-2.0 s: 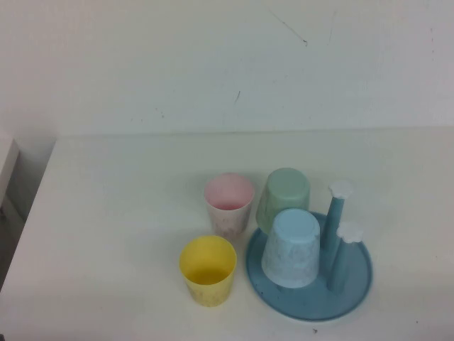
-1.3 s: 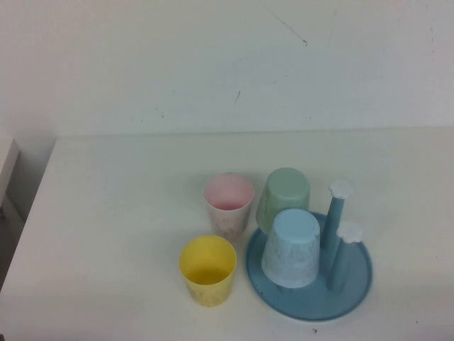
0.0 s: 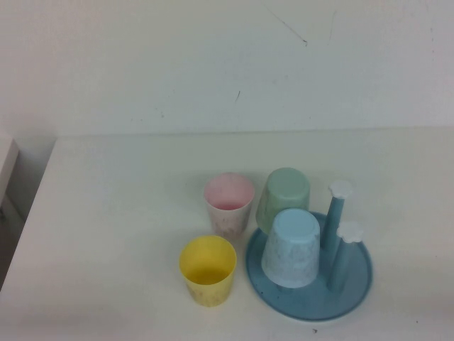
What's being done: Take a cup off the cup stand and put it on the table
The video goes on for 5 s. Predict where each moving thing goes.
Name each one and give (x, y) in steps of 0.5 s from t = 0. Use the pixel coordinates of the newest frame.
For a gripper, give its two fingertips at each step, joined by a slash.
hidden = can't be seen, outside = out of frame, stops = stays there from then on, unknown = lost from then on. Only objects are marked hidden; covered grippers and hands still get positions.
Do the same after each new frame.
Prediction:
light blue cup: (292, 248) (292, 248) (292, 248) (292, 248) (292, 248) (292, 248) (292, 248) (292, 248) (292, 248) (293, 246) (353, 180)
robot's left gripper: outside outside outside outside (73, 259)/(73, 259) (162, 247)/(162, 247) (239, 236)/(239, 236) (268, 219)/(304, 242) (273, 230)/(312, 253) (276, 227)/(311, 248) (328, 156)/(373, 172)

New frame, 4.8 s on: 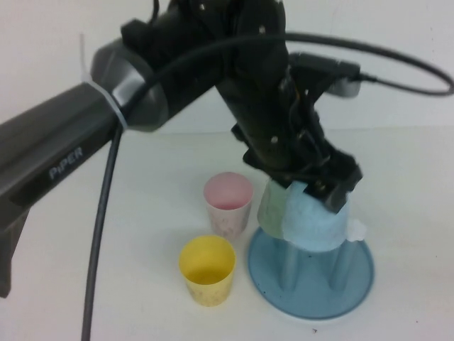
light blue cup: (316, 212) (409, 134) hidden hidden hidden hidden hidden (453, 158) (441, 191) (425, 232) (415, 243)
robot's left gripper: (295, 188)/(334, 208) (368, 113)/(422, 124) outside outside outside outside outside (395, 96)/(396, 96) (317, 192)/(317, 192) (222, 275)/(222, 275) (203, 274)/(203, 274)
robot's right gripper: outside outside outside outside outside outside outside outside (439, 229)/(440, 228) (417, 261)/(418, 260) (416, 260)/(417, 258)

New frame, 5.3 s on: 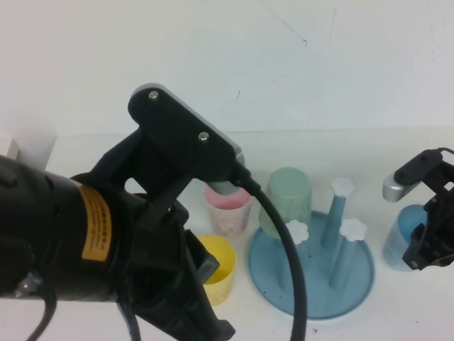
robot's left gripper: (207, 269)/(207, 269) (205, 210)/(205, 211) (201, 151)/(201, 151) (173, 199)/(173, 199) (168, 219)/(168, 219) (58, 142)/(59, 142) (18, 207)/(18, 207) outside outside outside outside
robot's right gripper: (409, 263)/(418, 255) (414, 223)/(426, 212) outside outside outside outside outside outside stops

